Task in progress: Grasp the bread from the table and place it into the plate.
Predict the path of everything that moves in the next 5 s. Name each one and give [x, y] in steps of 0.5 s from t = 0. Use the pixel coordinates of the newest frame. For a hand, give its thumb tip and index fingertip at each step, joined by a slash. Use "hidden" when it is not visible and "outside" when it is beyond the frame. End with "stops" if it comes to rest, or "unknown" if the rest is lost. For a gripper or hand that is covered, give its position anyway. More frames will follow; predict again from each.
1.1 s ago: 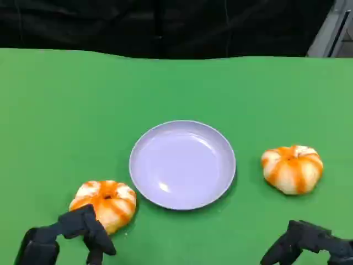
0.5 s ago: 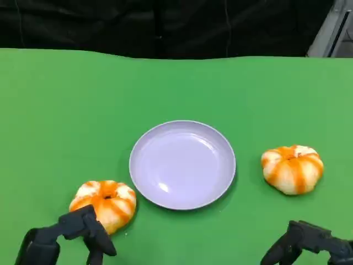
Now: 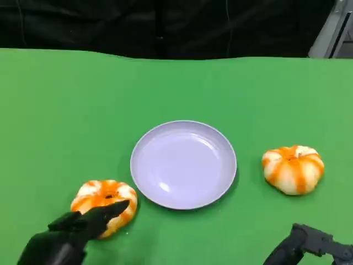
orange-striped bread roll: [103, 208] [103, 208] [103, 208] [103, 207] [107, 197] [136, 172] [169, 159] [172, 167] [175, 176] [177, 181] [177, 181]
left robot hand: [86, 262]/[129, 203] [123, 257]/[124, 175] [122, 246]/[124, 177] [117, 236]/[120, 193] [120, 220]/[126, 188] [145, 199]/[155, 167] [173, 183]/[186, 153] [172, 192]/[184, 159] [172, 200]/[182, 165] [171, 205]/[181, 169] outside
right robot hand: [287, 264]/[264, 264] [281, 264]/[257, 261] [279, 264]/[255, 258] [278, 264]/[256, 263] [281, 264]/[258, 262] [280, 264]/[258, 261] [279, 264]/[257, 262] [278, 264]/[256, 263] [277, 264]/[255, 264] [277, 264]/[255, 264] outside

